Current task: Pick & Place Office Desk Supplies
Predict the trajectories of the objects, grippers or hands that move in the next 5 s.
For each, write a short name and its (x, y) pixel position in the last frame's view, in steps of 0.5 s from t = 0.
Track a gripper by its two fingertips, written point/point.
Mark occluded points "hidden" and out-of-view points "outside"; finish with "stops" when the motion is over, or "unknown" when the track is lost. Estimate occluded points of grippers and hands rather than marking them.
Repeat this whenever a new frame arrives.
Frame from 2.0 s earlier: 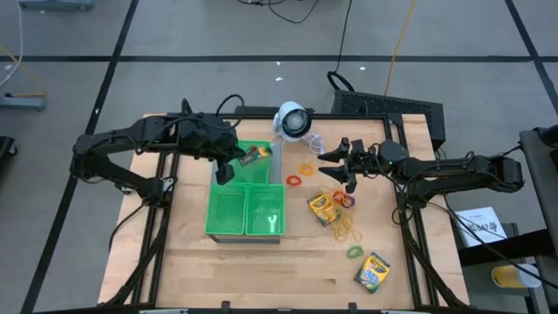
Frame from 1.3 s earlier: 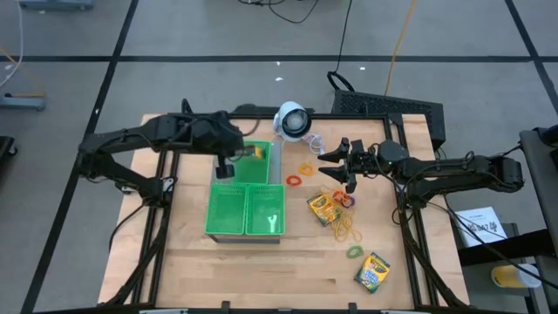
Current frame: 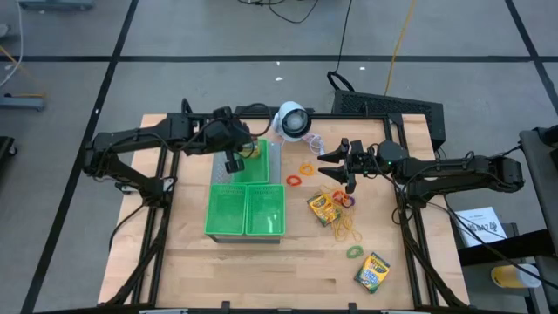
yellow and green crayon box: (372, 272) (372, 272) (372, 272) (372, 272) (372, 272) (372, 272) (372, 271) (366, 266) (357, 249) (348, 231) (347, 230)
green coil hair tie: (355, 252) (355, 252) (355, 252) (355, 252) (355, 252) (355, 252) (355, 252) (354, 249) (338, 244) (321, 238) (320, 238)
robot's left gripper: (244, 137)/(244, 138) (243, 131)/(243, 133) (242, 123)/(244, 127) (236, 132)/(238, 137) (243, 145)/(245, 149) (245, 146)/(246, 150) (245, 146)/(246, 150) (245, 146)/(246, 150) (245, 146)/(246, 150) (245, 145)/(246, 150) (251, 146)/(252, 151)
robot's right gripper: (319, 168)/(318, 158) (318, 169)/(318, 159) (318, 169)/(318, 159) (319, 185)/(317, 174) (351, 246)/(339, 236) (355, 259)/(354, 245) (388, 300)/(391, 292) (376, 271)/(380, 265) (347, 227)/(350, 222) (337, 221)/(337, 211) (333, 229)/(334, 211)

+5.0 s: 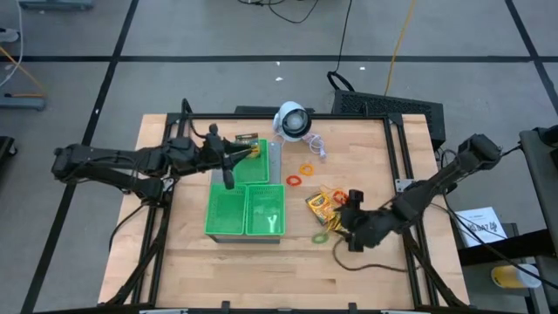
yellow and green crayon box: (347, 230) (347, 230) (349, 232) (350, 233) (350, 234) (349, 234) (341, 219) (331, 206) (323, 204) (320, 205) (328, 222)
yellow rubber bands: (335, 221) (335, 221) (335, 221) (335, 221) (335, 221) (336, 221) (335, 214) (332, 207) (328, 207) (327, 209) (331, 215)
robot's left gripper: (251, 147)/(253, 151) (254, 147)/(255, 151) (254, 148)/(255, 152) (254, 148)/(255, 152) (254, 148)/(255, 152) (254, 148)/(255, 152) (254, 145)/(256, 149) (260, 143)/(262, 147) (283, 153)/(288, 166) (305, 165)/(308, 182) (305, 164)/(308, 181)
robot's right gripper: (334, 229)/(335, 211) (344, 221)/(344, 208) (344, 221)/(342, 212) (345, 223)/(343, 214) (348, 225)/(347, 218) (348, 221)/(348, 221) (342, 208)/(342, 208) (334, 193)/(334, 193) (328, 186)/(328, 186) (327, 181)/(327, 181) (332, 208)/(332, 208)

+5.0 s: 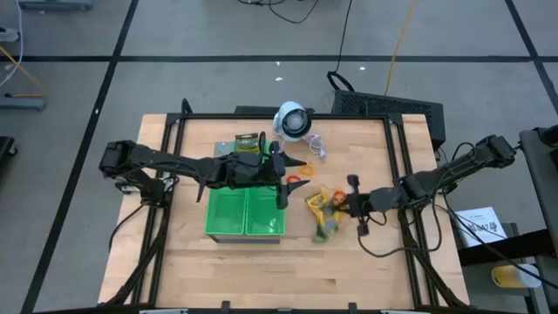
yellow and green crayon box: (328, 222) (342, 242) (364, 262) (379, 266) (341, 236) (318, 191) (309, 183) (304, 180) (303, 178) (300, 170) (288, 158)
yellow rubber bands: (331, 215) (338, 227) (357, 250) (375, 255) (337, 228) (330, 206) (326, 215) (328, 219) (329, 220) (330, 217) (332, 210)
robot's left gripper: (305, 164)/(308, 181) (305, 164)/(308, 181) (305, 164)/(308, 181) (305, 164)/(308, 181) (305, 164)/(309, 181) (305, 164)/(309, 181) (305, 163)/(309, 180) (303, 158)/(308, 173) (306, 163)/(307, 169) (305, 163)/(305, 164) (284, 152)/(284, 152)
robot's right gripper: (332, 208)/(332, 208) (344, 230)/(344, 230) (364, 249)/(364, 249) (379, 253)/(379, 253) (344, 225)/(344, 225) (327, 183)/(327, 183) (320, 177)/(320, 177) (315, 174)/(315, 174) (315, 174)/(315, 174) (315, 176)/(316, 175) (325, 185)/(327, 175)

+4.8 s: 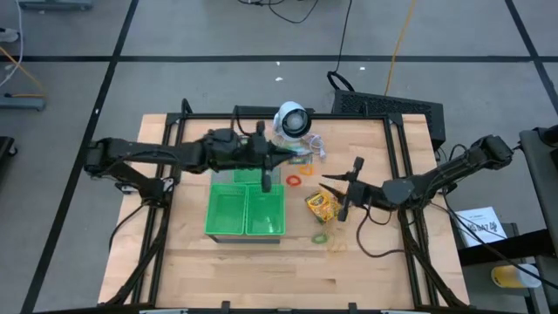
yellow and green crayon box: (248, 146) (248, 146) (248, 144) (248, 135) (248, 139) (250, 161) stops
yellow and green crayon box: (296, 157) (275, 160) (257, 154) (252, 152) (253, 162) (253, 165) (253, 165) stops
robot's left gripper: (295, 154)/(295, 154) (270, 151)/(270, 151) (249, 145)/(249, 145) (246, 144)/(246, 144) (248, 154)/(248, 154) (248, 159)/(248, 159) (247, 157)/(247, 157) (244, 157)/(244, 157) (241, 149)/(241, 149) (243, 152)/(243, 152) (242, 154)/(242, 154)

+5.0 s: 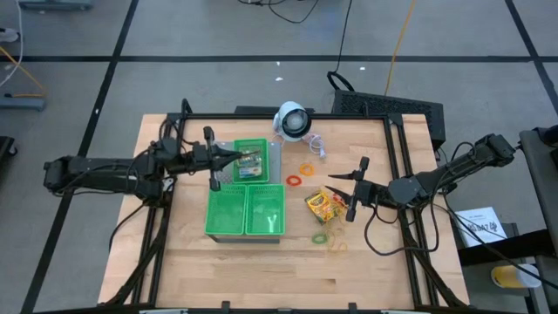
robot's left gripper: (242, 154)/(242, 154) (238, 151)/(238, 151) (241, 144)/(241, 144) (246, 156)/(246, 157) (246, 162)/(246, 166) (242, 145)/(242, 149) (238, 143)/(240, 147) (234, 132)/(237, 135) (242, 144)/(243, 148) (249, 146)/(250, 150) (255, 151)/(256, 155)
robot's right gripper: (326, 185)/(329, 177) (326, 185)/(329, 176) (326, 185)/(329, 176) (326, 185)/(329, 176) (326, 185)/(329, 176) (326, 185)/(329, 176) (326, 186)/(329, 177) (325, 181)/(328, 173) (326, 190)/(328, 182) (324, 202)/(327, 192) (324, 197)/(327, 188)

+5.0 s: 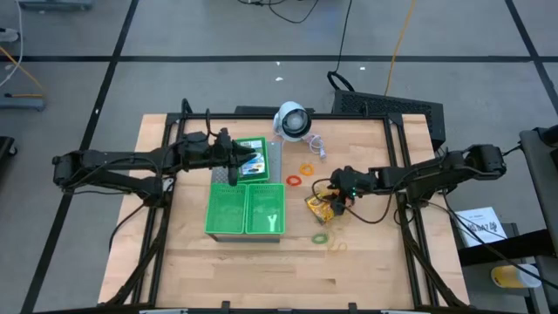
robot's left gripper: (255, 151)/(256, 155) (255, 150)/(257, 154) (255, 150)/(257, 154) (256, 150)/(257, 154) (257, 146)/(258, 150) (258, 149)/(258, 153) (260, 158)/(260, 164) (298, 181)/(296, 204) (323, 186)/(321, 209) (325, 175)/(325, 197) (325, 183)/(325, 187)
robot's right gripper: (324, 197)/(327, 188) (325, 194)/(327, 190) (325, 191)/(326, 191) (321, 178)/(321, 178) (329, 180)/(329, 180) (333, 184)/(333, 184) (336, 181)/(336, 181) (329, 182)/(329, 182) stops

